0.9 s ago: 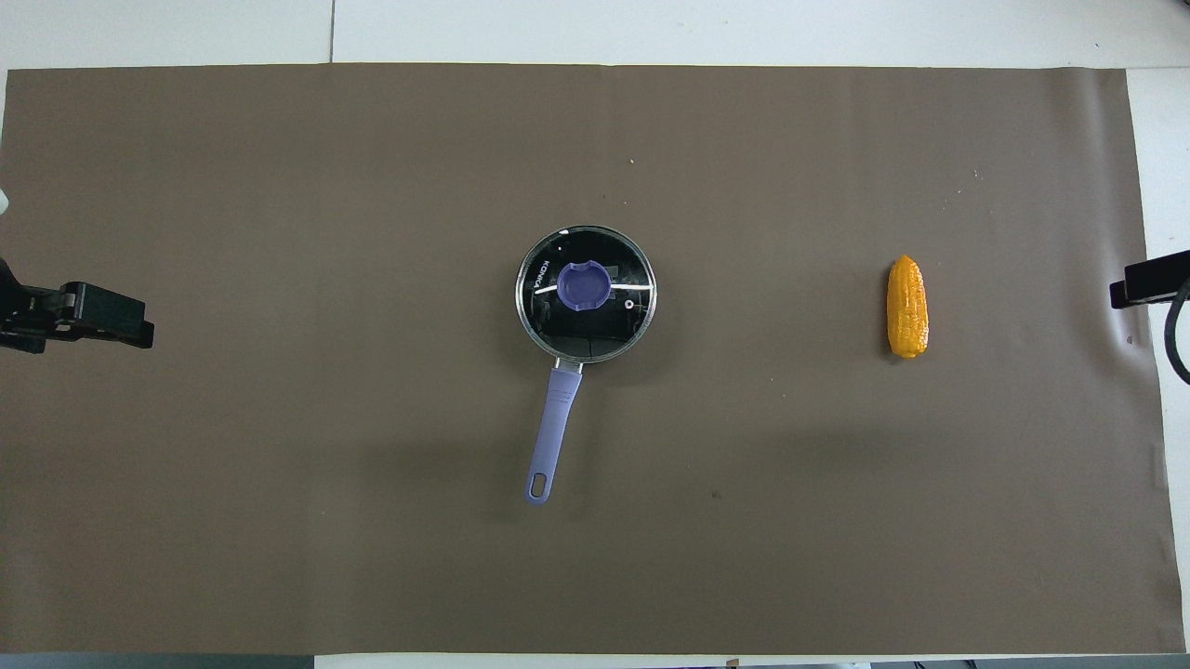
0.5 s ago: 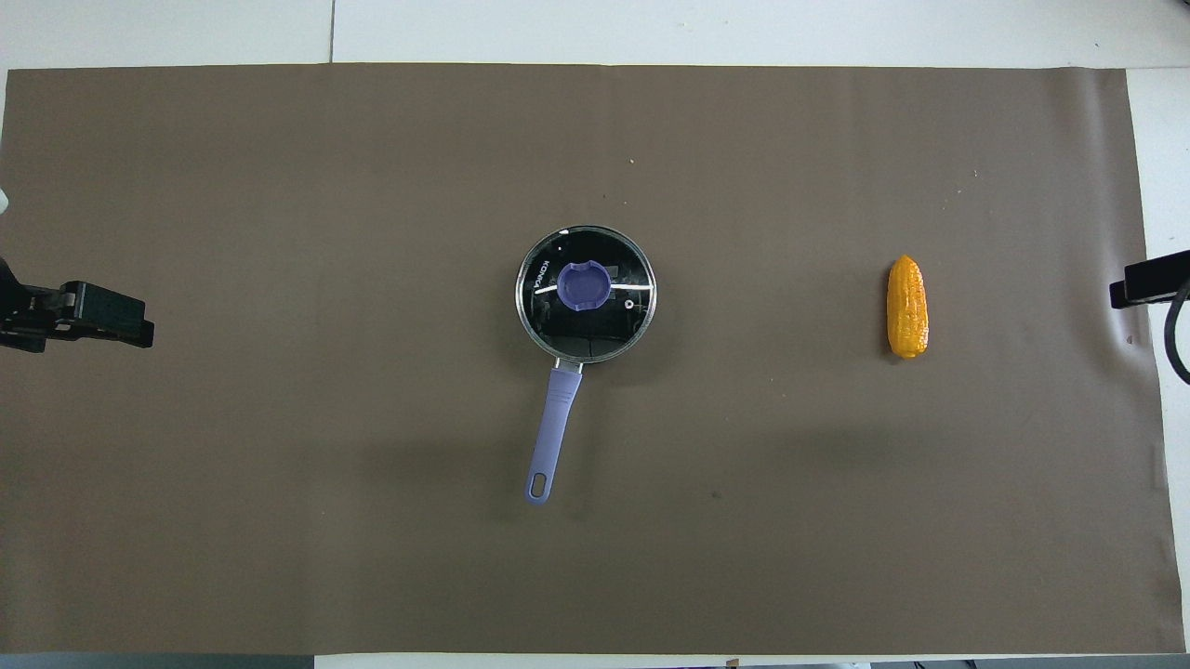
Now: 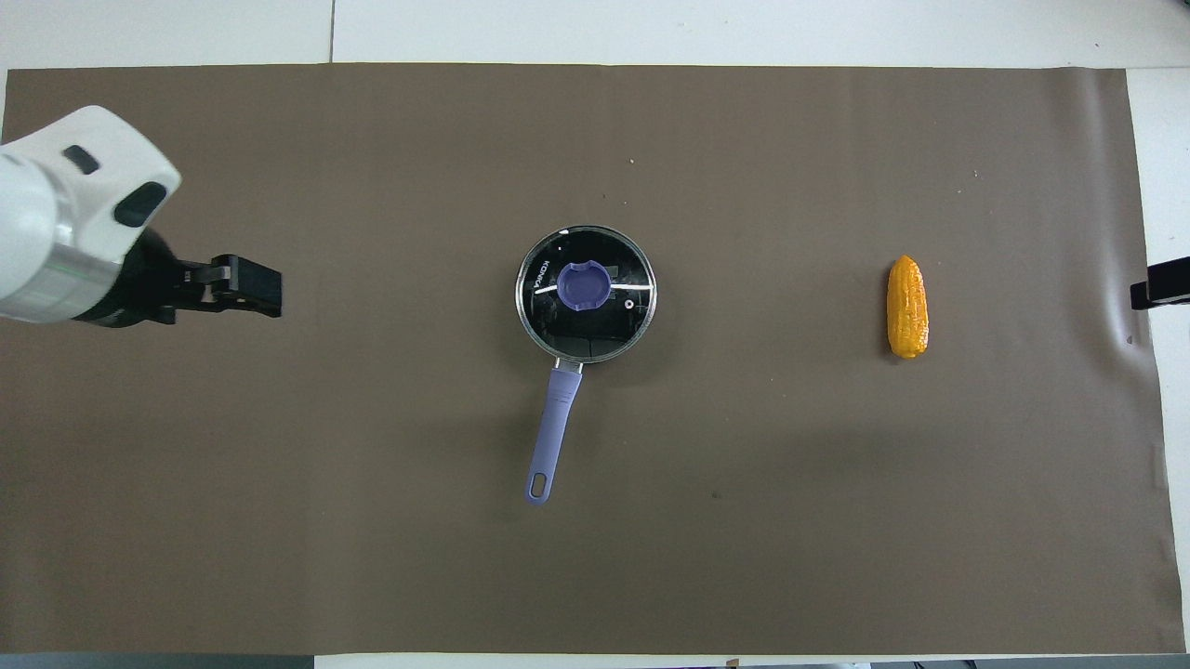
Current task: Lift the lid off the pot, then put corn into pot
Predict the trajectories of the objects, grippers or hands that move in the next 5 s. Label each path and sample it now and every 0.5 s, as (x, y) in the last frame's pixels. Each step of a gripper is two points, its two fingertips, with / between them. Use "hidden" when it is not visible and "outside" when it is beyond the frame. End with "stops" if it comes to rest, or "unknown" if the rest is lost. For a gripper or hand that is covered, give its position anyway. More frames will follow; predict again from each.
glass lid with purple knob: (586, 292) (586, 292) (586, 292) (586, 292) (586, 292) (586, 292) (586, 292) (586, 292) (585, 290) (564, 281) (434, 258)
yellow corn cob: (907, 307) (907, 307) (907, 307) (907, 307) (907, 307) (907, 307) (907, 307) (907, 307) (907, 307) (904, 300) (877, 261)
robot's left gripper: (272, 303)/(173, 311) (545, 258)/(465, 268) (610, 283)/(534, 286) (613, 280)/(540, 282) (613, 277)/(540, 278) (617, 280)/(544, 278) (621, 283)/(554, 281) (609, 282)/(558, 280) (609, 282)/(558, 280) (597, 270)/(543, 270) (455, 238)/(395, 242)
robot's right gripper: outside/(1141, 297) outside/(1136, 297) outside/(1135, 297) outside/(1109, 285) (1091, 251)/(1006, 253) (983, 264)/(912, 266) (956, 272)/(890, 273) (946, 290)/(881, 291) (927, 298)/(884, 301) (911, 300)/(885, 302) (894, 251)/(865, 253)

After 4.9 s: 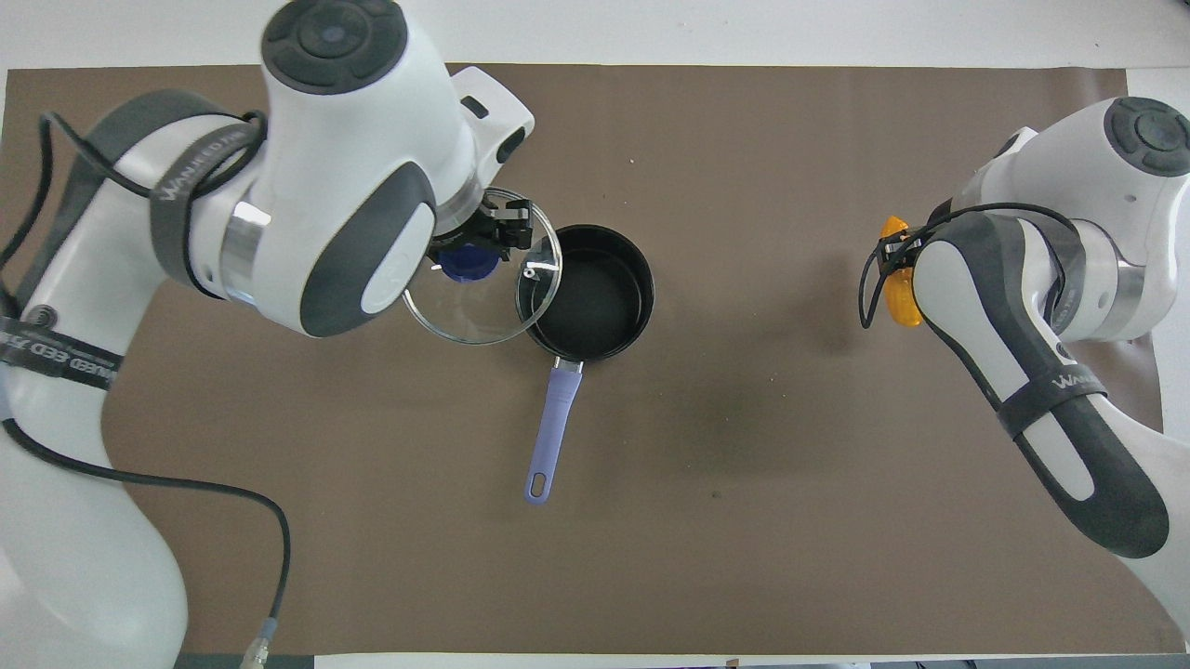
glass lid with purple knob: (482, 266) (257, 231) (192, 283) (182, 316) (197, 327) stops
yellow corn cob: (904, 271) (778, 224) (640, 261) (589, 286) (589, 295) stops
robot's left gripper: (503, 250)/(444, 253) (259, 214)/(201, 220) (175, 268)/(124, 271) (185, 304)/(137, 307) (205, 317)/(159, 318) (206, 317)/(160, 318) (207, 317)/(162, 315) (207, 287)/(138, 284) (183, 263)/(92, 263) (163, 324)/(68, 326) (163, 313)/(64, 314)
robot's right gripper: (911, 264)/(883, 268) (776, 231)/(745, 230) (620, 269)/(589, 265) (606, 265)/(577, 261) (612, 284)/(575, 278) (713, 239)/(640, 228) (1024, 219)/(932, 211) (1181, 280)/(1079, 277) (1169, 280)/(1070, 277) (1177, 286)/(1077, 281) outside/(1112, 272)

